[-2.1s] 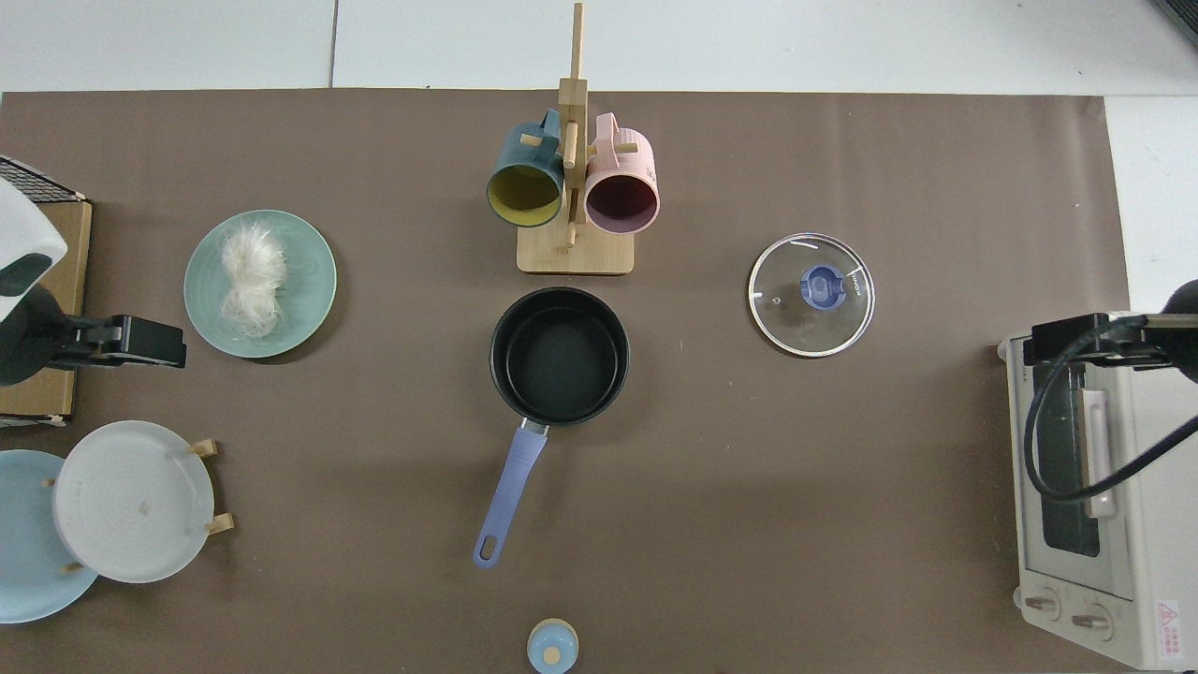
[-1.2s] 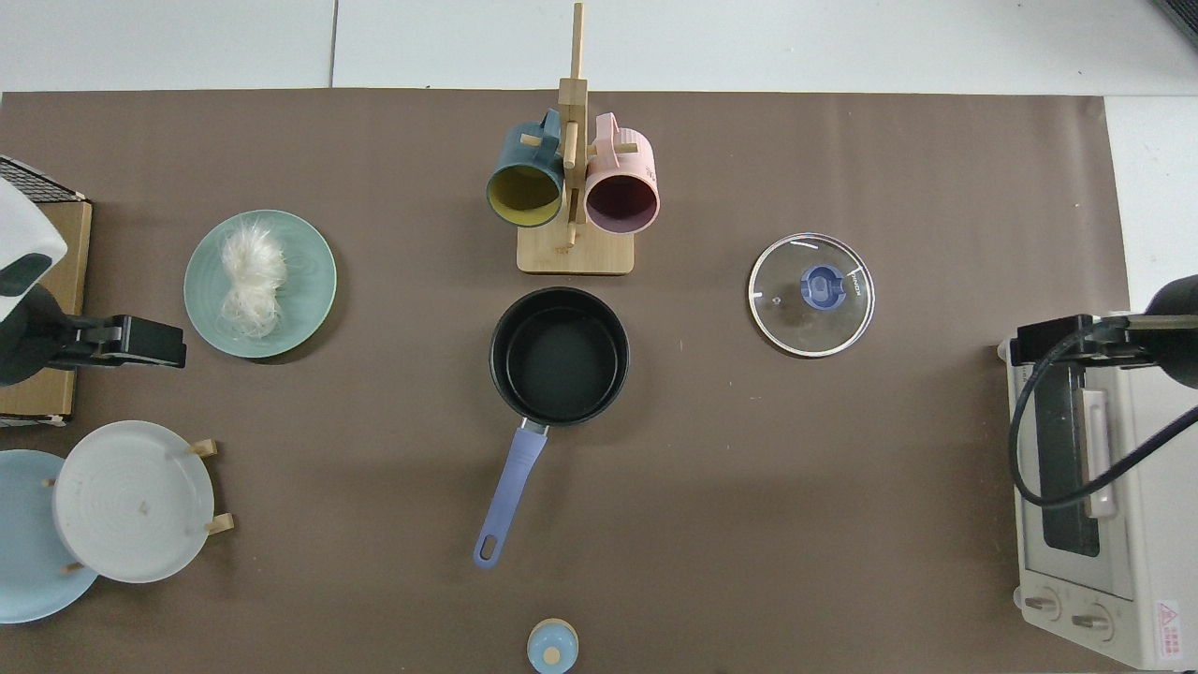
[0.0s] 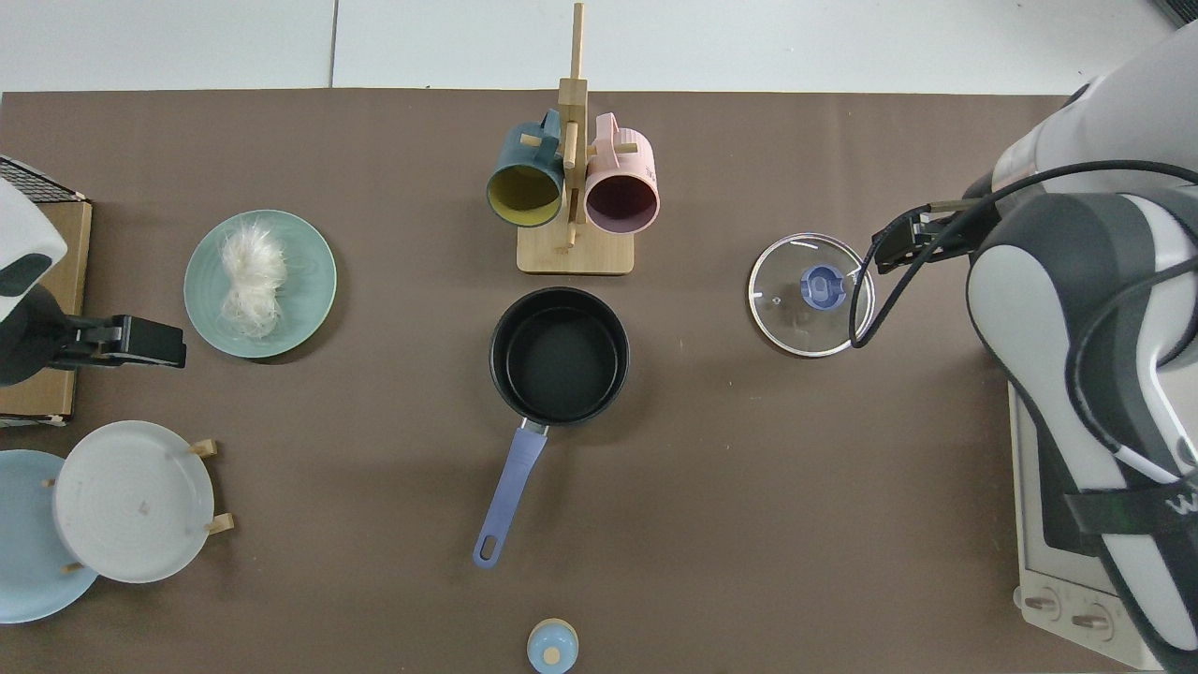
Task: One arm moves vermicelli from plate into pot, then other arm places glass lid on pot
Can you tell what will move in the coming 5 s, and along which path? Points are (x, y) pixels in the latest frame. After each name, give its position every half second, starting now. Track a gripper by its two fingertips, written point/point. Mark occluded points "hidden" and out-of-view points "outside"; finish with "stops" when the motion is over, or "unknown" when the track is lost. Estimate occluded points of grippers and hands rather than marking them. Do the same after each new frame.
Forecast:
white vermicelli bundle: (253, 279) (253, 279) (253, 279) (253, 279) (253, 279) (253, 279) (253, 279) (248, 274) (238, 264) (328, 298) (480, 356)
glass lid with blue knob: (811, 294) (811, 294) (811, 294) (811, 294) (811, 294) (811, 294) (811, 294) (810, 294) (810, 288) (833, 287) (874, 295)
robot's left gripper: (178, 357)/(76, 359) (178, 357)/(76, 359) (179, 357)/(76, 359) (201, 306)/(105, 309) (267, 251)/(193, 258) (279, 251)/(210, 262) (290, 255)/(223, 266) (281, 266)/(247, 272) (267, 242)/(230, 246) (328, 279)/(283, 285) (517, 332)/(478, 336)
robot's right gripper: (974, 261)/(887, 265) (896, 242)/(821, 247) (861, 280)/(794, 285) (857, 287)/(792, 293) (847, 290)/(783, 296) (852, 285)/(788, 290) (849, 289)/(786, 294) (836, 288)/(795, 291) (827, 286)/(794, 289) (844, 274)/(808, 278) (904, 291)/(865, 296)

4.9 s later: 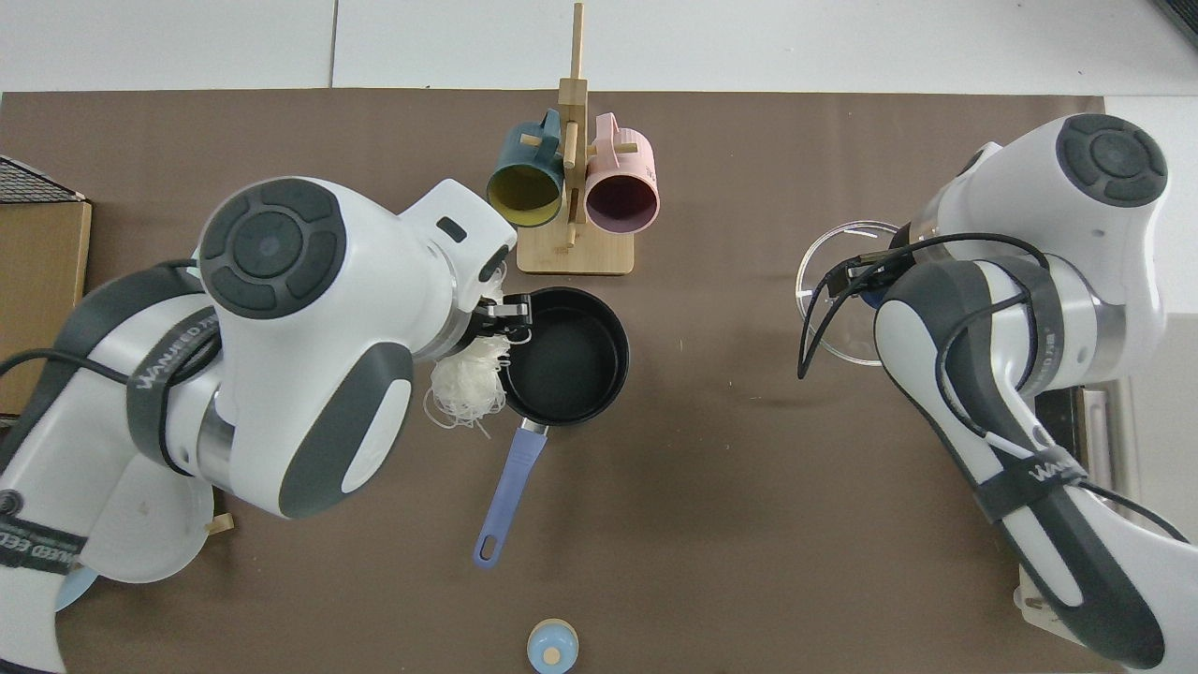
white vermicelli bundle: (472, 354) (539, 367) (558, 365) (559, 364) (560, 361) (560, 361) (560, 361) (560, 361) hidden hidden hidden
glass lid with blue knob: (867, 294) (923, 305) (915, 307) (890, 310) (864, 318) (782, 327) (672, 359) (581, 371) (556, 359) stops
robot's left gripper: (507, 327)/(467, 331) (566, 343)/(532, 346) (587, 346)/(555, 348) (585, 356)/(556, 357) (592, 348)/(529, 351) (518, 315)/(438, 317) (316, 285)/(221, 286) (211, 298)/(115, 295) stops
robot's right gripper: (893, 288)/(854, 292) (948, 298)/(908, 305) (940, 299)/(900, 307) (916, 303)/(876, 310) (889, 311)/(848, 317) (807, 324)/(766, 325) (692, 358)/(652, 353) (601, 369)/(563, 358) (575, 351)/(538, 340) stops

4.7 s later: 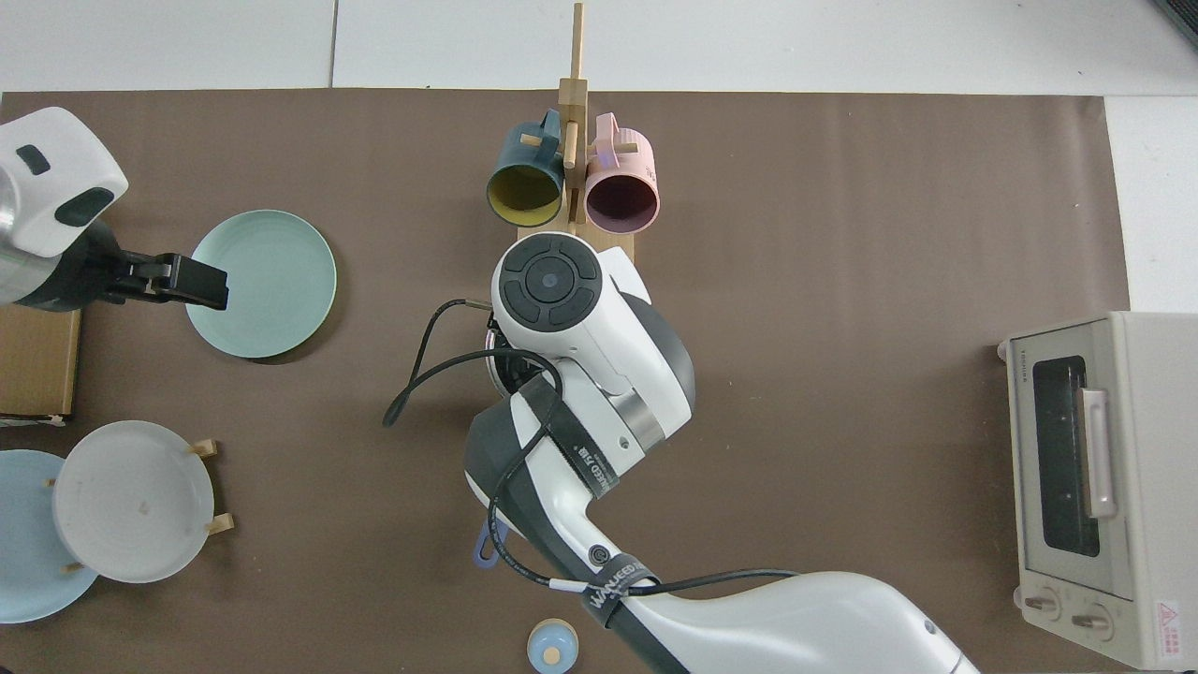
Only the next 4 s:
robot's right gripper: (576, 348)/(540, 337) (577, 349)/(541, 338) (578, 359)/(543, 347) (588, 362)/(534, 343) (610, 358)/(539, 335) (681, 317)/(596, 299) (855, 256)/(764, 262) (1017, 249)/(923, 255) (1107, 319)/(1005, 321)

